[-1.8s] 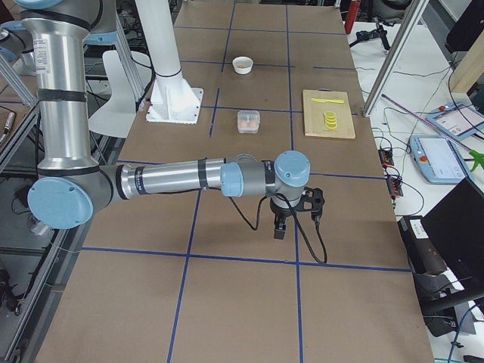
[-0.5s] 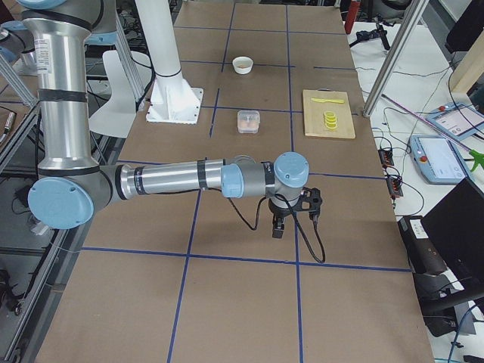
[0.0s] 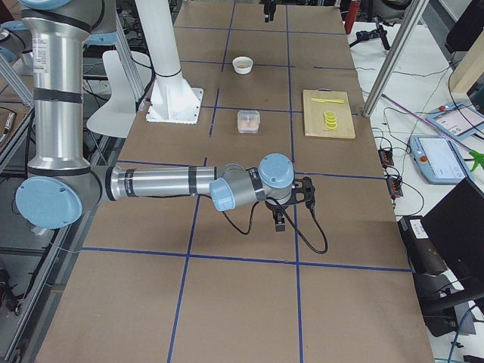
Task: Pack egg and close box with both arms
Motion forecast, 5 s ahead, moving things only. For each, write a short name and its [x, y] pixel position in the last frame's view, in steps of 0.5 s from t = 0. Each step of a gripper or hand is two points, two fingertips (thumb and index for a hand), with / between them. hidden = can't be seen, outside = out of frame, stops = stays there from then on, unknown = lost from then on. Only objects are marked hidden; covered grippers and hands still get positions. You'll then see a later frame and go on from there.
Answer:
robot's left gripper: [272, 20]/[267, 22] [251, 42]/[250, 44] [246, 48]/[247, 50] [242, 55]/[243, 57] [240, 60]/[241, 63] [240, 64]/[240, 66] stops

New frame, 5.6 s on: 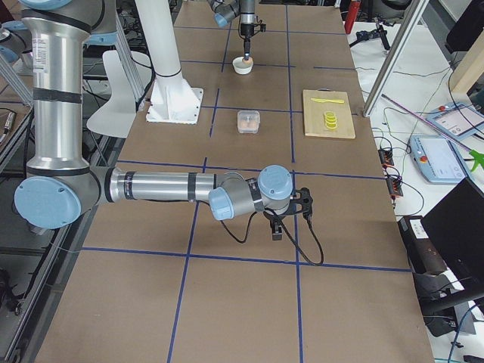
brown egg: [247, 61] [248, 77] [250, 92] [250, 101] [250, 109] [250, 110] [249, 110] [249, 110] [251, 116] stops
robot's left gripper: [245, 61]/[245, 62] [251, 71]/[251, 71] [248, 91]/[248, 92] [245, 105]/[243, 107] [247, 111]/[246, 113] [248, 111]/[246, 113] [247, 110]/[246, 112] [246, 111]/[244, 113] [246, 108]/[243, 112] [246, 105]/[243, 108] [257, 86]/[252, 90]

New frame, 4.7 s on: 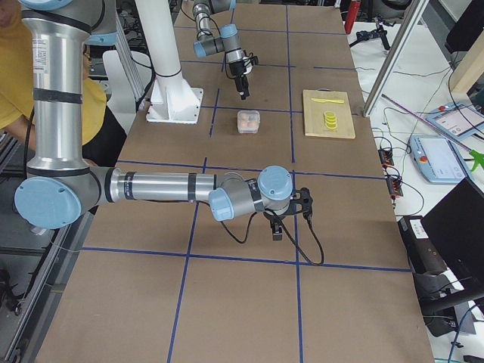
hand on the left: outside outside outside outside [98, 99]/[96, 104] [98, 103]/[96, 108] [100, 110]/[97, 114] outside outside outside [88, 58]/[81, 63]
hand on the right: [92, 161]/[96, 167] [99, 151]/[102, 157] [105, 145]/[107, 151] [112, 141]/[112, 148] [118, 138]/[117, 145] [121, 135]/[120, 142] [122, 133]/[122, 140] outside outside outside [120, 135]/[119, 141]
robot's left gripper: [246, 100]/[243, 103] [263, 78]/[258, 83] [280, 48]/[271, 55] [289, 27]/[279, 35] [290, 25]/[281, 33] [289, 23]/[280, 31] [285, 13]/[277, 20] [281, 7]/[273, 13] [275, 5]/[268, 11] stops
robot's right gripper: [274, 208]/[276, 233] [274, 198]/[277, 222] [270, 170]/[270, 191] [255, 132]/[252, 149] [250, 102]/[246, 118] [251, 91]/[246, 106] [255, 100]/[250, 115] [266, 124]/[263, 141] [271, 162]/[272, 180] [267, 203]/[272, 226] [255, 226]/[258, 251]

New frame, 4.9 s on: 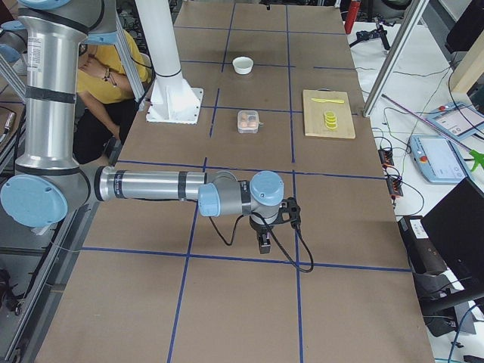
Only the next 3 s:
hand on the left: [87, 57]/[80, 62] [93, 63]/[88, 66] [98, 63]/[92, 65] [98, 56]/[91, 59] [99, 58]/[92, 61] [100, 60]/[92, 64] [101, 62]/[93, 66]
robot's left gripper: [273, 5]/[266, 12] [272, 5]/[266, 12] [273, 0]/[268, 8] outside/[271, 3] stops
robot's right gripper: [256, 224]/[260, 249] [254, 228]/[258, 254] [256, 232]/[259, 258] [255, 238]/[258, 264] stops

